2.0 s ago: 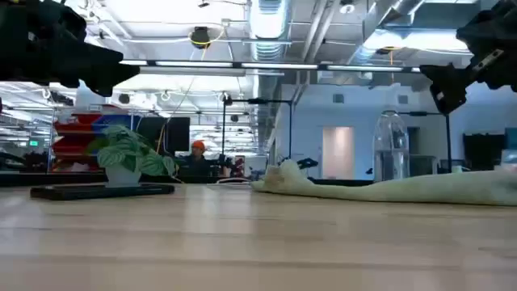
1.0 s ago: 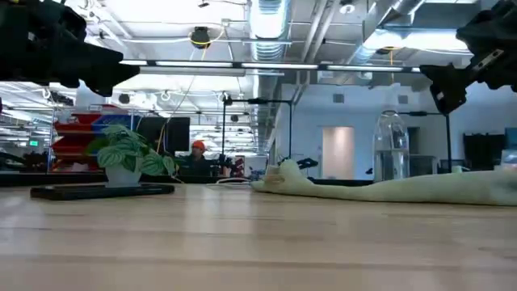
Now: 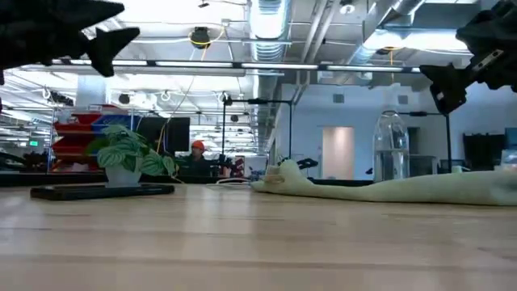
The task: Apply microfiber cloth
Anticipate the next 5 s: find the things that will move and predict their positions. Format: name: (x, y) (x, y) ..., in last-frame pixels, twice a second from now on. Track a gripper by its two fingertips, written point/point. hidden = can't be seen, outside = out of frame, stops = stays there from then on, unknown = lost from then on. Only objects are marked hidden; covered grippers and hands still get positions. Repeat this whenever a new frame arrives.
green microfiber cloth: (392, 187) (392, 187) (390, 187) (389, 187) (388, 188) (272, 165) (156, 142) (120, 153) (104, 172) (97, 179) (97, 179)
left gripper: (124, 7)/(140, 32) (221, 11)/(230, 34) (257, 72)/(264, 86) (293, 133)/(299, 138) (330, 193)/(333, 190) outside outside outside outside outside outside
right gripper: (419, 68)/(423, 66) (419, 68)/(423, 66) (419, 68)/(423, 66) (419, 68)/(423, 66) (419, 68)/(423, 66) (419, 68)/(423, 66) (419, 68)/(423, 66) (419, 68)/(423, 66) (419, 68)/(423, 66) (418, 57)/(432, 53) (417, 39)/(446, 31)

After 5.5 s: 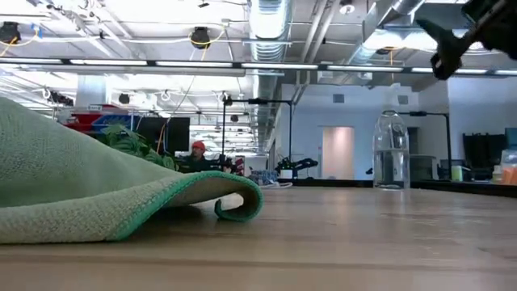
clear spray bottle: (391, 143) (391, 143) (391, 143) (391, 143) (391, 143) (390, 142) (382, 112) (398, 93) (441, 112) (459, 126) (450, 129)
left gripper: outside outside outside (199, 19)/(225, 2) (198, 24)/(224, 5) (198, 28)/(224, 9) (202, 19)/(225, 6) (209, 4)/(226, 0) outside outside outside
right gripper: (416, 21)/(460, 10) (398, 31)/(433, 24) (381, 40)/(406, 38) (375, 72)/(395, 70) (380, 97)/(399, 95) (379, 96)/(393, 93) (373, 81)/(384, 77) outside outside outside outside

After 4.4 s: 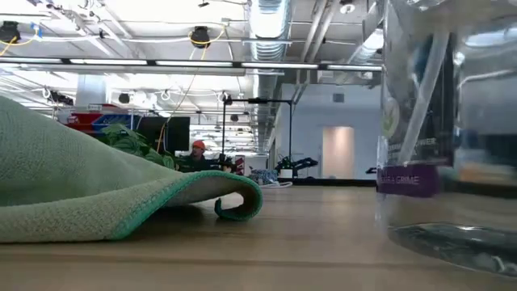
clear spray bottle: (460, 125) (452, 128) (443, 131) (436, 133) (436, 133) (434, 130) (436, 127) (439, 126) (437, 127) (448, 115) (469, 94)

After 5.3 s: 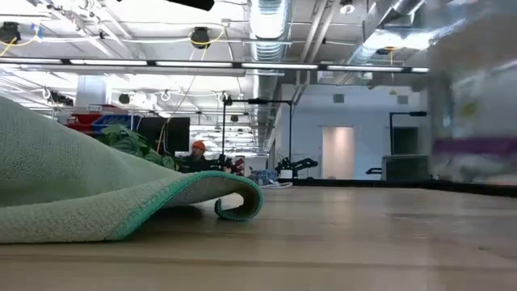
clear spray bottle: (481, 81) (491, 97) (500, 110) stops
left gripper: (212, 7)/(228, 0) (215, 20)/(224, 13) (207, 26)/(211, 20) (161, 17)/(168, 13) (130, 76)/(144, 70) (89, 140)/(104, 134) (106, 179)/(120, 173) (134, 190)/(147, 184) (147, 193)/(159, 186) (173, 194)/(184, 188) (184, 194)/(193, 188)
right gripper: outside outside outside outside outside (192, 6)/(211, 44) (202, 97)/(219, 117) (208, 167)/(231, 175) (205, 178)/(240, 187) (200, 175)/(237, 187) (193, 170)/(231, 186)

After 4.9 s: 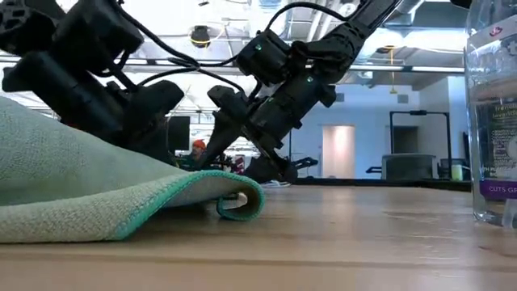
black smartphone: hidden hidden hidden hidden hidden (214, 179) (221, 167) (282, 138) (333, 73) (331, 59) (331, 60)
left gripper: (183, 194)/(191, 188) (186, 194)/(194, 188) (191, 193)/(199, 187) (201, 190)/(208, 184) (205, 189)/(212, 183) (205, 188)/(212, 182) (195, 165)/(201, 157) (200, 137)/(205, 127) (279, 87)/(282, 71) (329, 82)/(334, 57) (348, 78)/(351, 62)
right gripper: (192, 171)/(232, 187) (195, 166)/(228, 186) (200, 165)/(231, 186) (209, 167)/(237, 186) (214, 169)/(237, 185) (216, 170)/(233, 182) (219, 165)/(227, 171) (287, 138)/(293, 140) (334, 77)/(338, 80) (331, 65)/(335, 66) (331, 65)/(335, 67)

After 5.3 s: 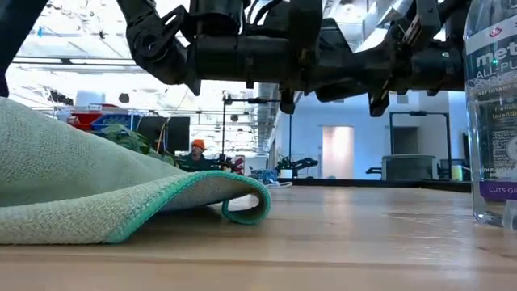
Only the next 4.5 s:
black smartphone: (331, 60) (341, 70) (338, 43) (342, 22) (338, 25) (334, 27) (339, 16) (341, 4) (337, 2) (335, 8)
left gripper: (359, 76)/(362, 65) (363, 76)/(364, 67) (345, 61)/(350, 44) (332, 52)/(341, 26) (342, 51)/(347, 29) (352, 49)/(353, 31) (348, 29)/(351, 15) (350, 12)/(352, 2) (358, 10)/(358, 0) (354, 23)/(354, 10)
right gripper: (331, 65)/(335, 67) (340, 61)/(344, 65) (343, 32)/(348, 36) (342, 10)/(347, 14) (338, 13)/(343, 16) (334, 15)/(339, 19) (338, 6)/(343, 9) (337, 0)/(342, 1) (328, 0)/(333, 1) (325, 6)/(330, 11)

